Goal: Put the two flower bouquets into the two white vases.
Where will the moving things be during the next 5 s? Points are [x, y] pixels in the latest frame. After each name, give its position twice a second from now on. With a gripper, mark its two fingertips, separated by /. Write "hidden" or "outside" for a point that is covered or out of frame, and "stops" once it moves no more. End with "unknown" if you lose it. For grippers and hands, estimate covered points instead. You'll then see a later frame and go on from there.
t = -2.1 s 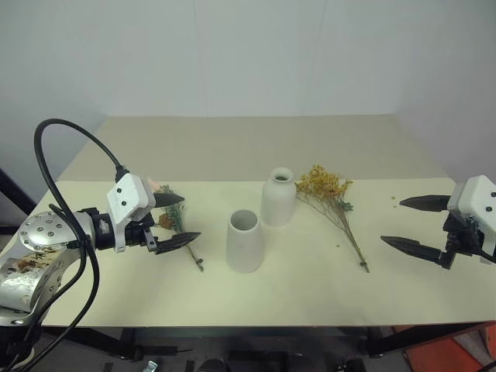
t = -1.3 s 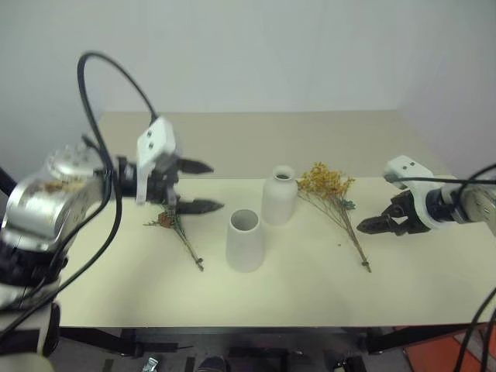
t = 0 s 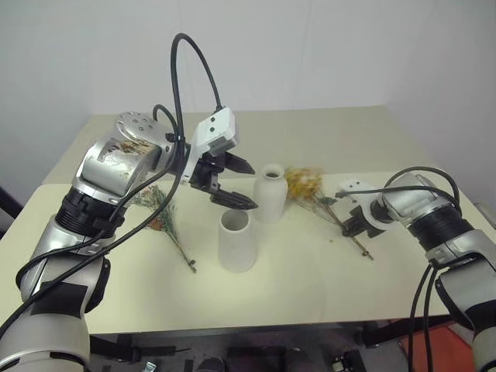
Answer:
yellow flower bouquet: [318, 201] [351, 101] [334, 44] [295, 46] [272, 68] [262, 89] [267, 122] [266, 132] [266, 132] [266, 132] [270, 132]
left gripper: [255, 173]/[258, 206] [245, 171]/[249, 204] [237, 158]/[250, 187] [234, 153]/[252, 178] [233, 154]/[252, 178] [233, 154]/[251, 179] [233, 153]/[252, 177] [228, 150]/[247, 176] [194, 164]/[213, 186] [174, 191]/[195, 211] [168, 209]/[191, 220]
right gripper: [346, 227]/[343, 232] [344, 159]/[339, 161] [306, 114]/[302, 116] [277, 120]/[272, 122] [268, 142]/[262, 144] [266, 157]/[260, 160] [272, 153]/[257, 160] [279, 159]/[256, 178] [299, 177]/[281, 201] [307, 168]/[294, 200] [302, 159]/[290, 193]

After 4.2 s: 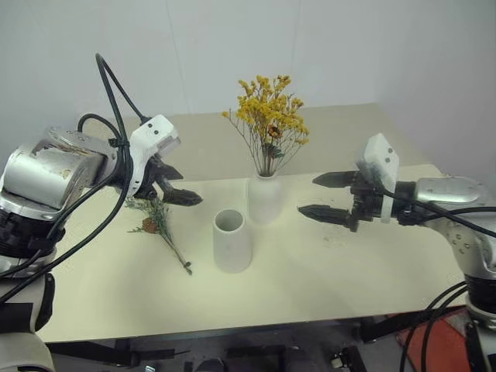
yellow flower bouquet: [266, 132] [266, 132] [273, 132] [280, 133] stops
green mixed flower bouquet: [159, 222] [159, 222] [163, 221] [168, 219] [172, 205] [177, 137] [182, 70] [217, 46] [249, 62] [255, 85] [258, 116]
left gripper: [184, 177]/[203, 200] [167, 201]/[189, 218] [169, 214]/[191, 222] [170, 228]/[194, 227] [174, 227]/[193, 222] [181, 179]/[194, 178] [189, 131]/[194, 133] [218, 123]/[221, 126] [244, 150]/[247, 153] [251, 173]/[254, 176] [250, 192]/[252, 197]
right gripper: [312, 181]/[298, 208] [304, 160]/[291, 194] [301, 159]/[290, 193] [299, 158]/[288, 193] [298, 159]/[287, 193] [302, 163]/[291, 197] [307, 167]/[296, 201] [306, 177]/[301, 215] [306, 188]/[307, 228] stops

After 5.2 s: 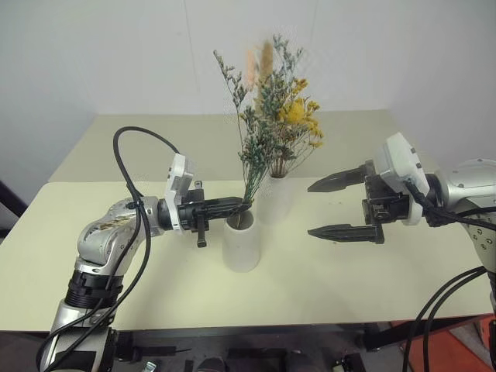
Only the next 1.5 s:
green mixed flower bouquet: [260, 130] [250, 186] stops
left gripper: [248, 201]/[251, 206] [239, 201]/[246, 224] [201, 198]/[208, 230] [205, 201]/[205, 240]
right gripper: [307, 190]/[307, 232] [305, 189]/[305, 230] [307, 189]/[306, 229] [322, 196]/[316, 232]

